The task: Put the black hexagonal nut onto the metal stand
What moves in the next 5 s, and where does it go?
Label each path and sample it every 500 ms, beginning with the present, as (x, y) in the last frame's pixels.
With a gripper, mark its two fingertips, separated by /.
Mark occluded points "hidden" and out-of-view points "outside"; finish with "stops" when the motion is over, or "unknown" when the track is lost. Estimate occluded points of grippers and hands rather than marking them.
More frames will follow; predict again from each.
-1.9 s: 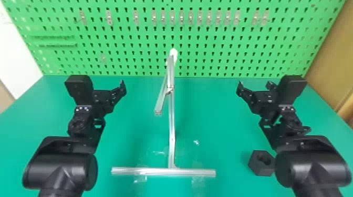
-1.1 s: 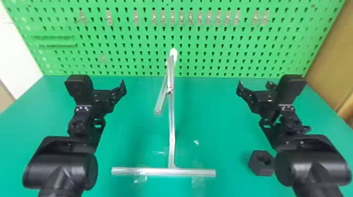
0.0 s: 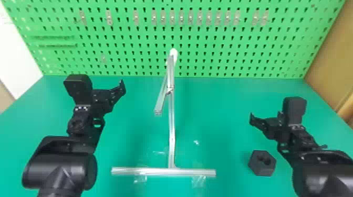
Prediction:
black hexagonal nut: (262, 163) (262, 163) (262, 163) (262, 163) (262, 163) (262, 164) (263, 162) (265, 160) (268, 134) (264, 104) (258, 75)
robot's right gripper: (252, 114)/(277, 113) (257, 134)/(281, 132) (262, 147)/(286, 146) (261, 153)/(285, 152) (263, 157)/(287, 156) (265, 159)/(284, 159) (269, 160)/(276, 160) (269, 158)/(277, 157) (275, 131)/(283, 130) (268, 97)/(276, 96) (261, 70)/(268, 68)

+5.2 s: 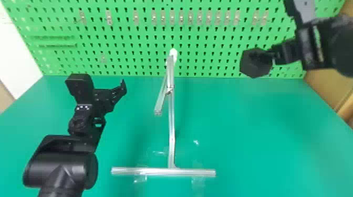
black hexagonal nut: (256, 63) (236, 51) (212, 45) (194, 39) (182, 38) (175, 41) (171, 46) (171, 49) (171, 50) (173, 45) (174, 51)
robot's right gripper: (259, 57)/(266, 54) (237, 44)/(244, 41) (213, 38)/(219, 34) (194, 33)/(199, 29) (182, 31)/(188, 27) (173, 34)/(178, 30) (171, 39)/(177, 35) (170, 44)/(175, 41) (171, 45)/(176, 42) (172, 39)/(178, 36) (174, 45)/(179, 42)

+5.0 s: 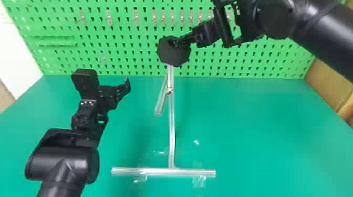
black hexagonal nut: (174, 51) (174, 53) (174, 55) (173, 65) (172, 80) stops
robot's right gripper: (174, 45)/(179, 42) (174, 47)/(179, 44) (174, 49)/(179, 46) (174, 50)/(180, 47) (172, 53)/(186, 45) (174, 55)/(192, 44) (177, 34)/(196, 27) (192, 11)/(212, 7) (213, 12)/(233, 11) (233, 39)/(254, 42) (240, 57)/(266, 60)

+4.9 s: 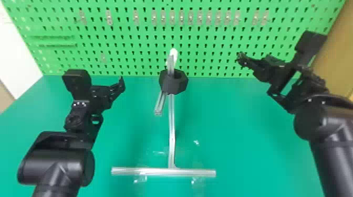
robot's left gripper: (92, 76)/(121, 78) (92, 77)/(121, 78) (94, 77)/(123, 79) (96, 81)/(124, 82) (97, 79)/(125, 81) stops
robot's right gripper: (239, 54)/(264, 57) (241, 67)/(270, 67) (236, 77)/(265, 78) (236, 85)/(266, 85) (237, 85)/(267, 85) (235, 88)/(264, 87) (240, 86)/(269, 85) (240, 85)/(270, 85) (241, 85)/(270, 85) (240, 85)/(270, 85) (239, 87)/(268, 85)

